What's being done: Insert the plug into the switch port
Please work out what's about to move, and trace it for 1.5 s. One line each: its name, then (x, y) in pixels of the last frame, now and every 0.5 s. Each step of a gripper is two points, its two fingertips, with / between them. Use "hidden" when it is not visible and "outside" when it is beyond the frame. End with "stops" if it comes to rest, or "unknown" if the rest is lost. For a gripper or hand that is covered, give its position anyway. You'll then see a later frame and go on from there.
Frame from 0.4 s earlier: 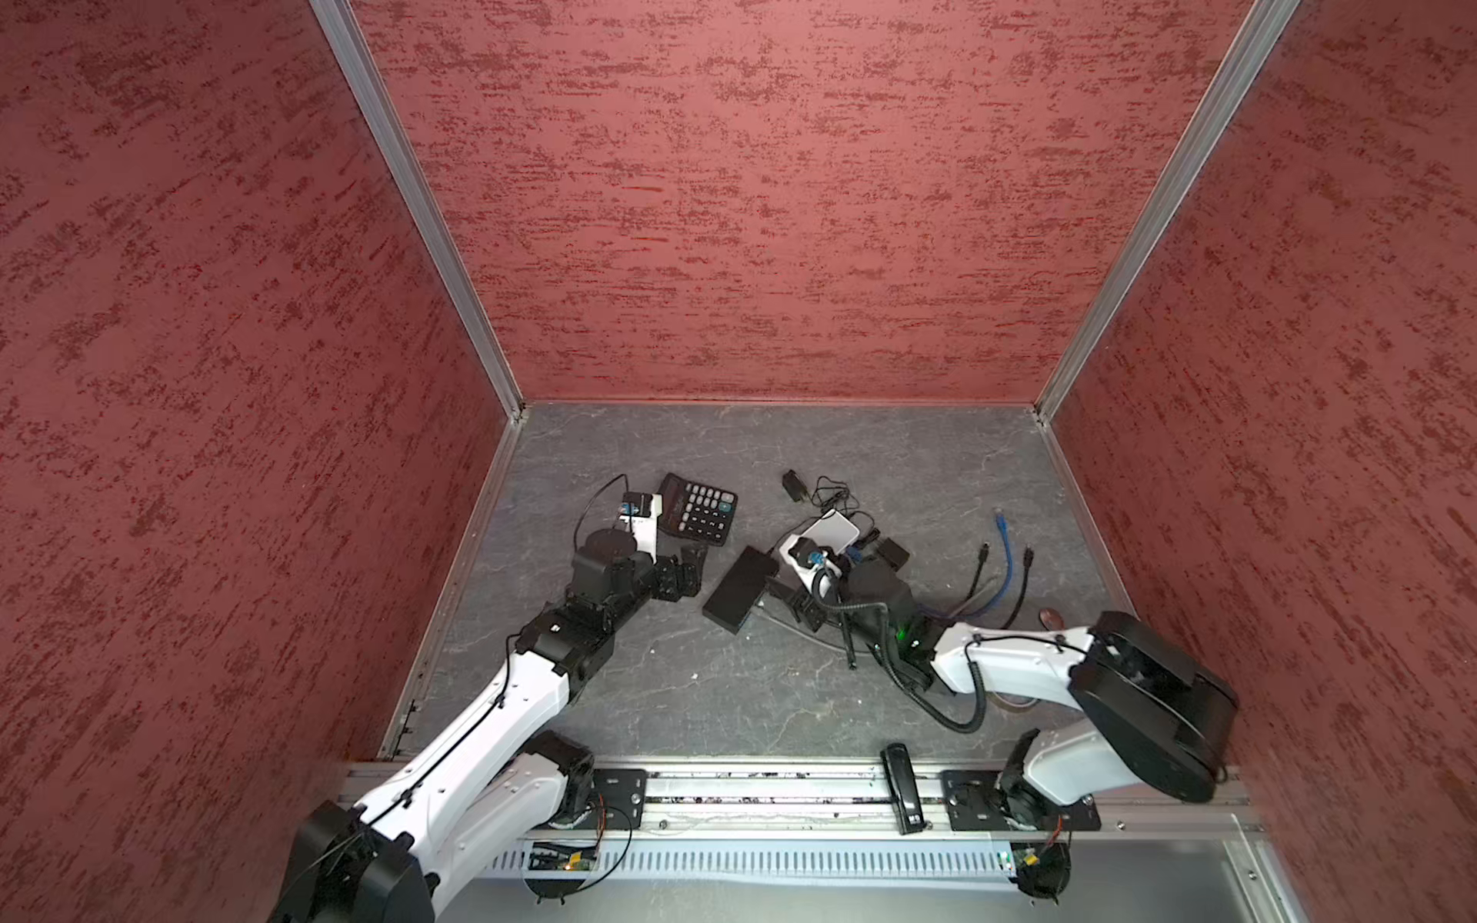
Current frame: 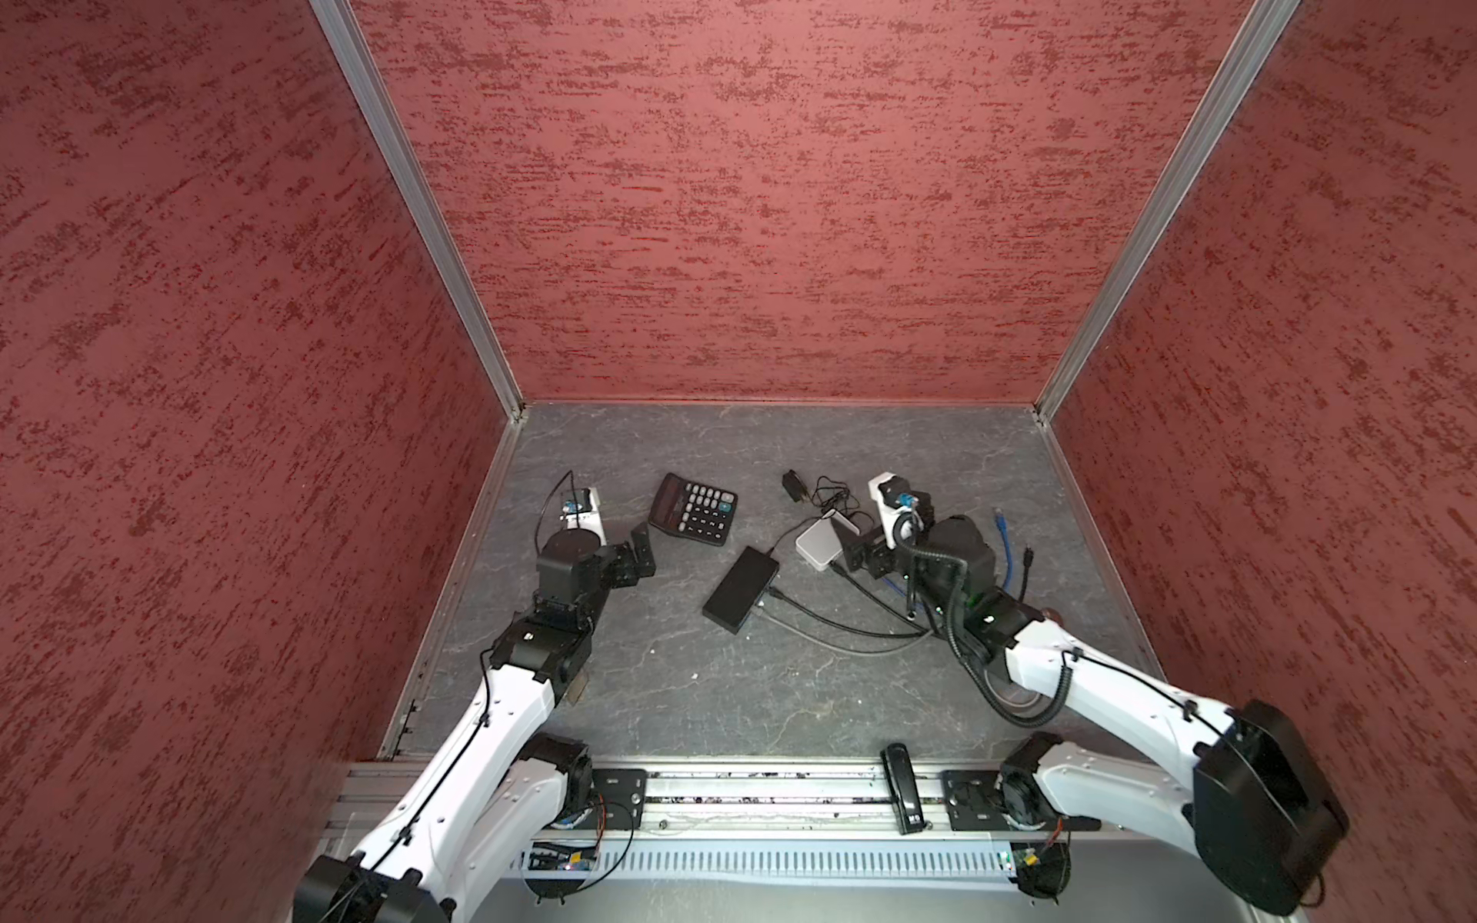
robot's left gripper: (583, 535)/(644, 527) (542, 555)/(602, 538) (553, 538)/(611, 527) (567, 515)/(623, 508)
robot's right gripper: (835, 518)/(887, 489) (940, 514)/(997, 509) (947, 528)/(1003, 527) (953, 515)/(1009, 516)

